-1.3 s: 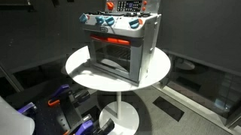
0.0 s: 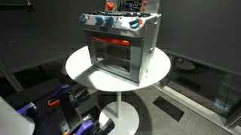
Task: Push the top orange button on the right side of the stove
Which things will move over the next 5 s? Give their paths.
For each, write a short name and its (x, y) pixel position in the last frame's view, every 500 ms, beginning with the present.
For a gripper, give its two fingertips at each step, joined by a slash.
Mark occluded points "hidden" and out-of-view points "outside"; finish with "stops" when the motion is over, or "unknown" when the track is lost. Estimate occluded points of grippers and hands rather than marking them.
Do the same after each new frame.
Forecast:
black robot gripper: outside outside outside outside outside outside (143, 2)/(157, 0) (143, 3)/(157, 2) (143, 4)/(157, 3) (143, 6)/(157, 5) (138, 4)/(151, 3)

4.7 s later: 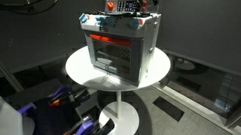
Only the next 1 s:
black robot gripper: (142, 6)/(156, 5) (134, 2)/(147, 2) outside

